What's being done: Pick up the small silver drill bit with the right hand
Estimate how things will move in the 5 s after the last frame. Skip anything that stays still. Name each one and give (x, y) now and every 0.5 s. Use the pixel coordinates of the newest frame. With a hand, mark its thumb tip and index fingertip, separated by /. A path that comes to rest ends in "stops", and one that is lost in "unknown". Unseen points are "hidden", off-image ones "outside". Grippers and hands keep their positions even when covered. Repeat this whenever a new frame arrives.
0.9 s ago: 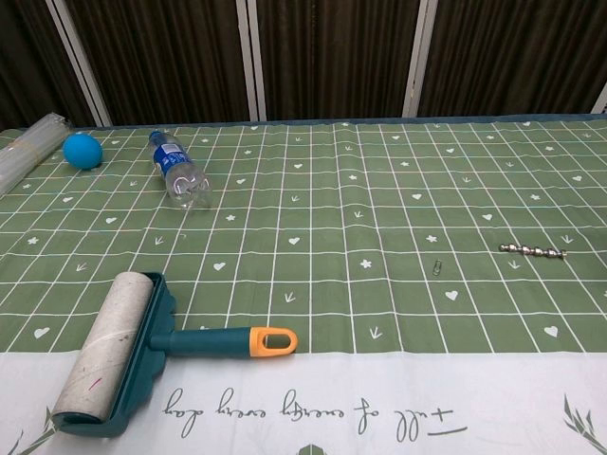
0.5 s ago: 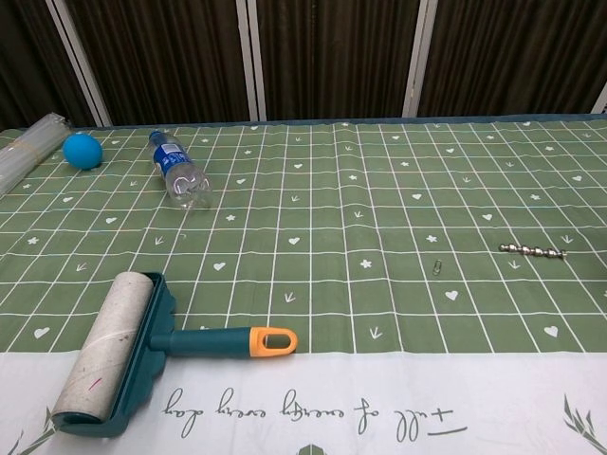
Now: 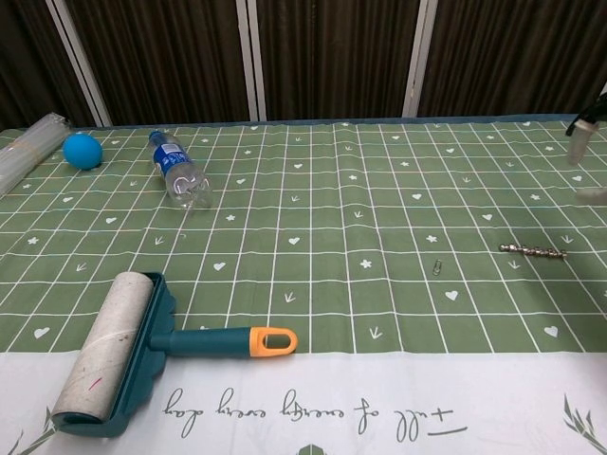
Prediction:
small silver drill bit: (533, 251) (533, 251) (533, 251) (533, 251) (533, 251) (531, 251) (526, 245) (498, 222) (478, 206) (459, 214) (448, 229)
right robot hand: (577, 196)/(573, 163) (527, 228)/(526, 209) (505, 240)/(506, 232) (504, 248)/(506, 238) (506, 250)/(507, 241) (504, 250)/(505, 243) (500, 245)/(500, 238) (490, 213)/(491, 206) (476, 192)/(478, 185) (456, 200)/(459, 192) (444, 214)/(447, 207)

